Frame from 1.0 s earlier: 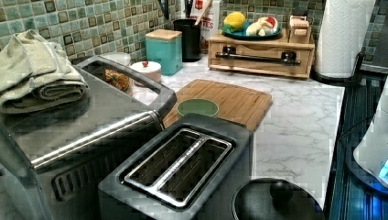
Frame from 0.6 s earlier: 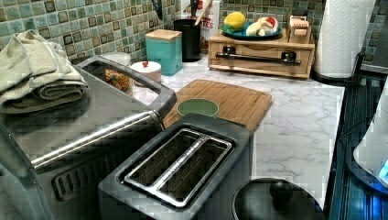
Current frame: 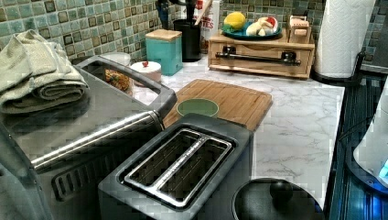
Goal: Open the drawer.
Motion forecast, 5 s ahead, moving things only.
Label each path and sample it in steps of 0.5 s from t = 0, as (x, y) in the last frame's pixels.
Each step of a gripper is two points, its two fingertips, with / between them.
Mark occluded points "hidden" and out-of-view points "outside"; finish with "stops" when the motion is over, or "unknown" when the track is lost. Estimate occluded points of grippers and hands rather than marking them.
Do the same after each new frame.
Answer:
black robot gripper: (166, 30)/(166, 21) (192, 38)/(194, 28) (213, 43)/(217, 33) (224, 52)/(229, 40) (225, 55)/(230, 43) (226, 56)/(231, 45) (230, 61)/(236, 50) (238, 66)/(243, 56) (249, 78)/(253, 66) (249, 81)/(254, 69) (249, 83)/(254, 72)

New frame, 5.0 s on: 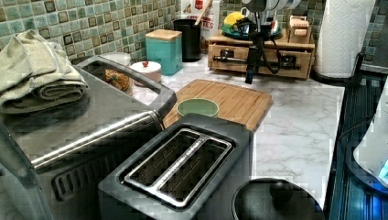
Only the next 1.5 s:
wooden drawer with black handle: (261, 54) (258, 62) (255, 68) (254, 70)
black robot gripper: (249, 83)/(254, 72) (242, 94)/(249, 83) (239, 103)/(246, 90) (238, 105)/(245, 93)

